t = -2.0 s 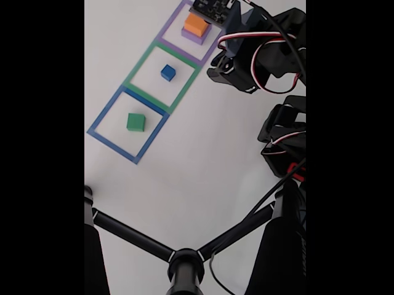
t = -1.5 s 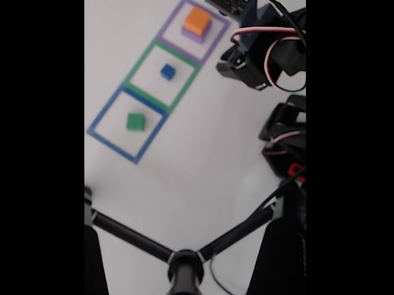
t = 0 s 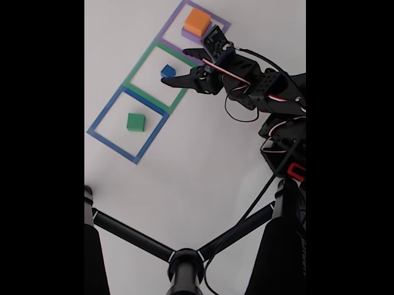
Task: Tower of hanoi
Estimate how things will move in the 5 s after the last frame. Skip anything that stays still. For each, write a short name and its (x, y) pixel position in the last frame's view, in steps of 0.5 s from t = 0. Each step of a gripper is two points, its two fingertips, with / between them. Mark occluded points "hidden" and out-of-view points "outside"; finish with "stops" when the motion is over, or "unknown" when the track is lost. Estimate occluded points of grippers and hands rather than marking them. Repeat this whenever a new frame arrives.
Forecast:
small blue cube: (168, 73) (168, 73) (168, 73) (168, 73) (167, 74) (167, 73) (165, 71) (174, 68) (185, 71) (183, 87) (162, 101)
black robot gripper: (162, 80)/(183, 52) (159, 84)/(180, 55) (157, 88)/(176, 59) (158, 85)/(173, 63) (159, 81)/(170, 66) (161, 78)/(170, 67) (159, 76)/(168, 64) (168, 75)/(178, 61) (179, 81)/(188, 63) (177, 98)/(184, 78) (156, 110)/(162, 93)

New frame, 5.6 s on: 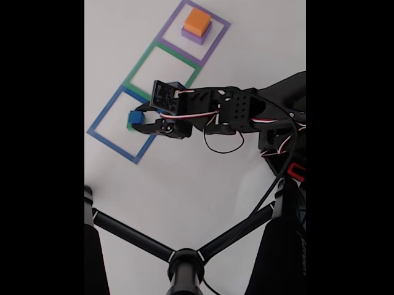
black robot gripper: (132, 125)/(135, 110) (126, 122)/(130, 107) (128, 120)/(133, 105) (131, 124)/(135, 109) (132, 124)/(136, 109) (130, 125)/(134, 110) (126, 127)/(130, 109) (120, 129)/(125, 105) (146, 111)/(151, 89) (192, 78)/(197, 64) (239, 46)/(244, 39)

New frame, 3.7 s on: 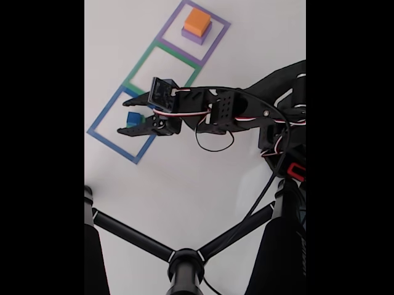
black robot gripper: (118, 130)/(123, 104) (164, 98)/(169, 79) (211, 65)/(216, 54) (257, 33)/(262, 29) (232, 30)/(251, 19) (208, 28)/(239, 10) (189, 28)/(227, 5) (180, 32)/(216, 7) (174, 36)/(209, 10) (173, 38)/(206, 12) (177, 34)/(207, 13)

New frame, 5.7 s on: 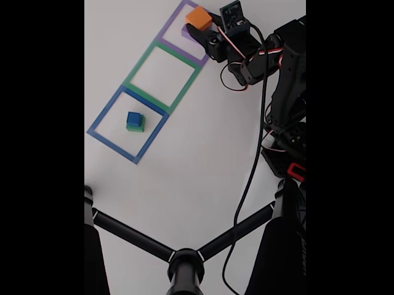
orange cube: (199, 19) (196, 20) (191, 17) (188, 15) (189, 16) (199, 36) (180, 53) (170, 60) (166, 65) (165, 70) (164, 74)
black robot gripper: (187, 25)/(207, 13) (185, 27)/(205, 15) (180, 24)/(200, 11) (176, 24)/(198, 8) (179, 28)/(203, 6) (190, 52)/(212, 21) (171, 65)/(190, 41) (161, 71)/(178, 50) (158, 75)/(174, 56) (157, 80)/(172, 61) (156, 83)/(171, 64)

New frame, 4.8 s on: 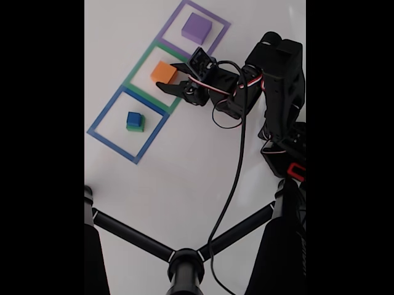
black robot gripper: (156, 84)/(171, 65) (156, 83)/(171, 64) (155, 83)/(169, 62) (150, 78)/(167, 55) (163, 76)/(175, 59) (187, 83)/(190, 73) (194, 103)/(196, 93) (173, 116)/(178, 93) (156, 125)/(163, 94) (143, 133)/(150, 95) (132, 141)/(137, 101)

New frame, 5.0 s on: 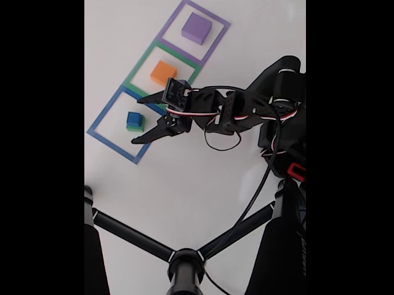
small blue cube: (134, 119) (134, 119) (134, 119) (134, 119) (134, 120) (130, 118) (133, 101) (171, 59) (213, 21) (227, 6) (217, 10)
black robot gripper: (132, 141)/(137, 101) (130, 146)/(134, 107) (129, 149)/(132, 110) (129, 140)/(132, 111) (129, 130)/(132, 111) (125, 125)/(128, 109) (128, 109)/(132, 93) (163, 68)/(174, 50) (205, 32)/(219, 14) (218, 15)/(233, 2) (209, 16)/(224, 6)

